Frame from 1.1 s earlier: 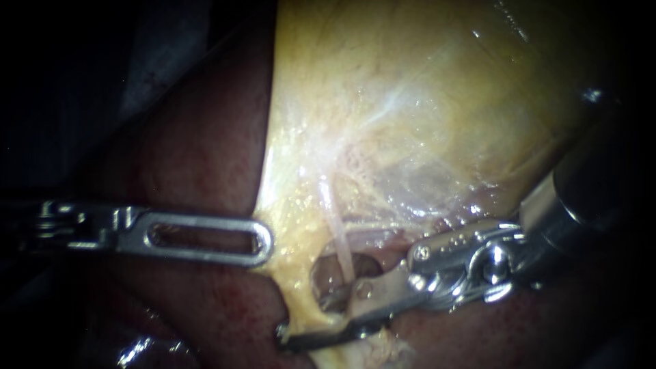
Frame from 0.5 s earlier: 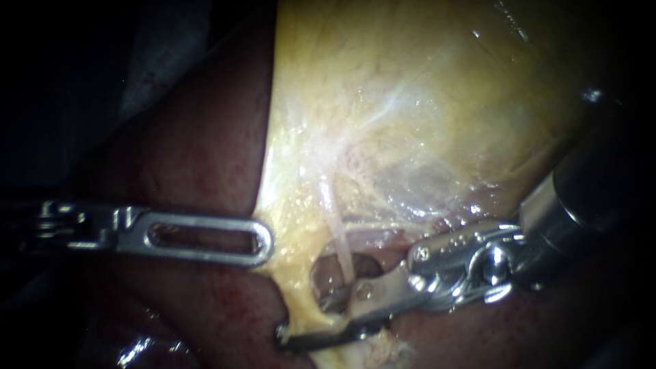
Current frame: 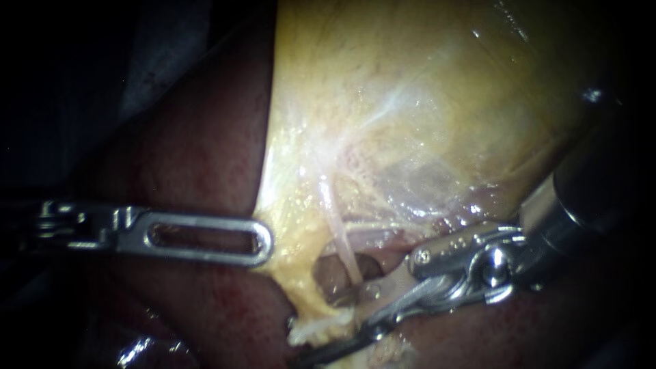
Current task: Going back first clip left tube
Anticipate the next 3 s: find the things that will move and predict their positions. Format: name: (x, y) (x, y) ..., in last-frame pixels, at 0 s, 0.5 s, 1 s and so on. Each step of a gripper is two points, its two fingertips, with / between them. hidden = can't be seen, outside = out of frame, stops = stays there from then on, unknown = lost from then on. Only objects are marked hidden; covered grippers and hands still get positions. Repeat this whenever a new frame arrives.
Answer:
white surgical clip: (321, 328) (323, 325) (324, 322) (324, 323) (327, 323) (335, 325) (342, 328)
yellow tube (cystic duct): (302, 291) (303, 291) (304, 291) (305, 290) (309, 289) (324, 287) (339, 287)
left gripper: (273, 242)/(270, 247) (272, 241)/(269, 246) (272, 239)/(269, 244) (274, 236)/(271, 241) (280, 233)/(277, 238) (302, 229)/(299, 235) (327, 229)/(324, 234)
right gripper: (291, 321)/(294, 361) (309, 299)/(314, 348) (340, 270)/(347, 325) (412, 212)/(427, 270) (455, 180)/(466, 240) stops

